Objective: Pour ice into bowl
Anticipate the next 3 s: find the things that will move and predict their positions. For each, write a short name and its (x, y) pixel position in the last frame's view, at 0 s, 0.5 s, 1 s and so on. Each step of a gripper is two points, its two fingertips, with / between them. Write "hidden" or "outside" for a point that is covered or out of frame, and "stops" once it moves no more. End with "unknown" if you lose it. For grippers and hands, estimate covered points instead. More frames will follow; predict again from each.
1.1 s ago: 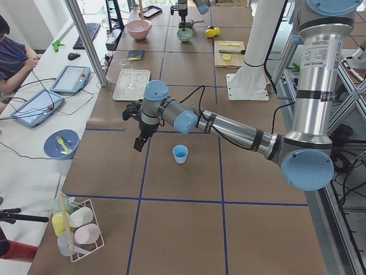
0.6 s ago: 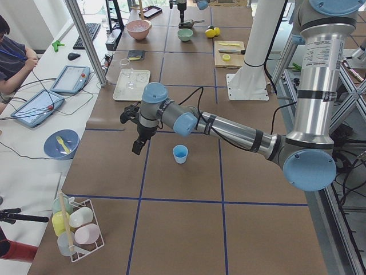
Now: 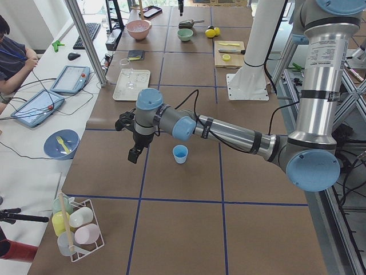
robot's left gripper: (133, 168)/(145, 153) (142, 194)/(151, 175) (150, 203)/(157, 183) (150, 200)/(154, 179) (149, 198)/(154, 177) stops
robot's right gripper: (182, 12)/(181, 7) (185, 6)/(185, 2) (186, 6)/(186, 2) (185, 5)/(185, 2) (186, 6)/(186, 2) (184, 5)/(184, 1) (183, 4)/(184, 1)

